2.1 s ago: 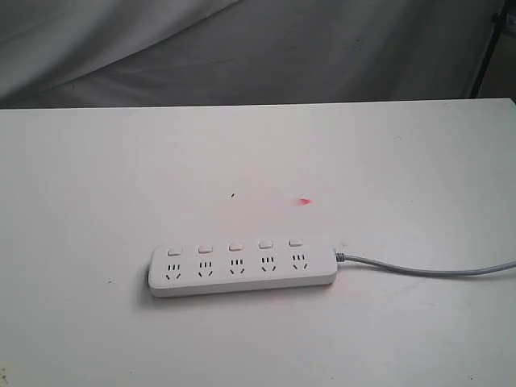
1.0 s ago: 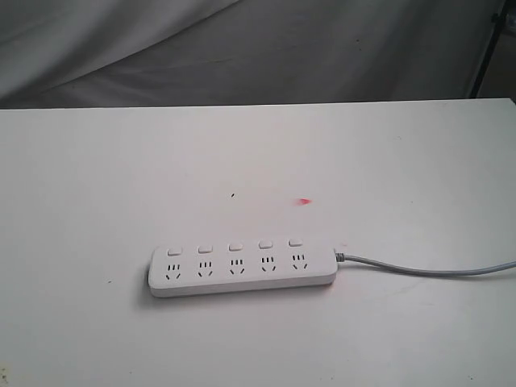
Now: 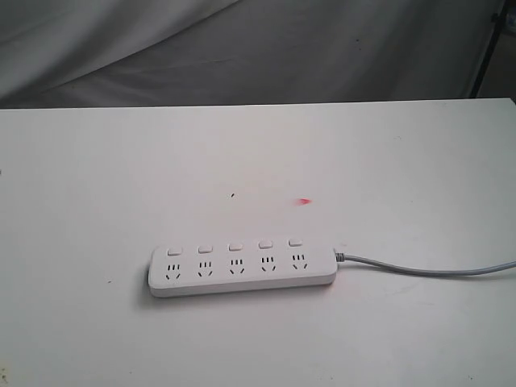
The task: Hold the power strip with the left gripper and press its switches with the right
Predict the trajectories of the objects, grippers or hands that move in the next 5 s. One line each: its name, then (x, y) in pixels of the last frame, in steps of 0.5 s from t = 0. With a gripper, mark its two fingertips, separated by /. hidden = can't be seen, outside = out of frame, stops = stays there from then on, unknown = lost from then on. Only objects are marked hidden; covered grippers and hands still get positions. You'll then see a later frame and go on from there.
robot's left gripper: outside (89, 182)/(89, 182) (111, 196)/(112, 204) (112, 175)/(116, 230) (122, 180)/(129, 235) (158, 213)/(164, 268) (158, 224)/(164, 278) (168, 232)/(171, 287) (169, 237)/(172, 291) (169, 241)/(172, 286) (169, 241)/(172, 286)

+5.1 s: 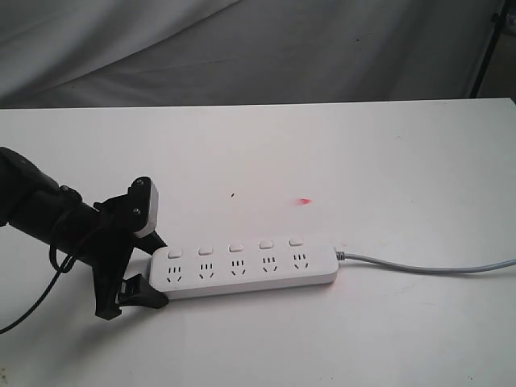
robot's right gripper: outside outside outside outside (396, 150)/(396, 150) (285, 144)/(285, 144) (255, 178)/(255, 178) (229, 175)/(229, 175) (205, 208)/(210, 189) (202, 208)/(209, 189) (205, 217)/(210, 196)

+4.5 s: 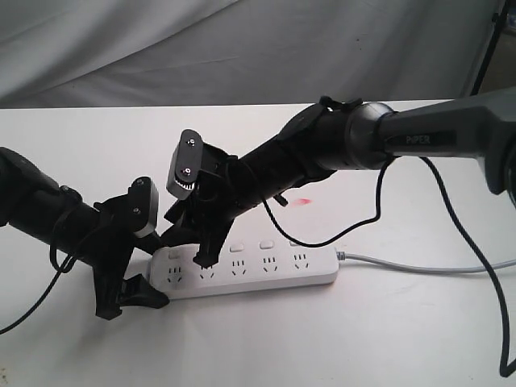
robot's right gripper: (202, 208)/(209, 189) (205, 217)/(210, 196) (206, 217)/(211, 197) (207, 222)/(211, 201) (211, 224)/(213, 202) (210, 224)/(213, 202) (204, 221)/(208, 200) (227, 202)/(231, 181) (231, 215)/(234, 194) (233, 219)/(236, 198) (237, 223)/(239, 202)

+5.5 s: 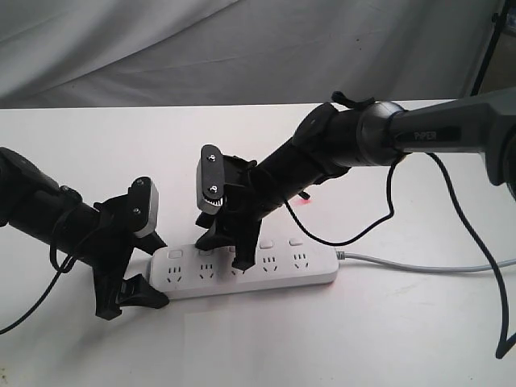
robot's right gripper: (236, 225)/(238, 205) (234, 211)/(237, 190) (265, 211)/(267, 190) (263, 220)/(266, 200) (263, 226)/(266, 206) (261, 227)/(264, 207) (263, 229)/(266, 210) (266, 231)/(270, 212) (275, 207)/(277, 186) (295, 206)/(298, 186) (295, 214)/(298, 194)

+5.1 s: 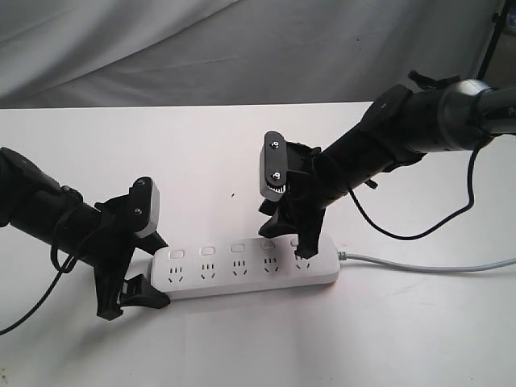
robot's right gripper: (295, 214)/(298, 194) (294, 221)/(297, 201) (293, 224)/(296, 204) (290, 232)/(293, 213) (292, 232)/(296, 214) (309, 203)/(312, 183) (319, 206)/(322, 186) (321, 218)/(323, 199) (325, 225)/(327, 205) (324, 229)/(326, 209) (319, 212)/(322, 191)

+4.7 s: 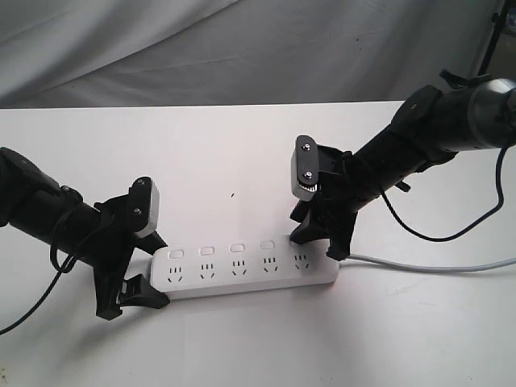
robot's right gripper: (323, 228)/(325, 208) (320, 201)/(322, 188) (330, 105)/(330, 105) (486, 109)/(486, 109) outside outside outside outside outside stops

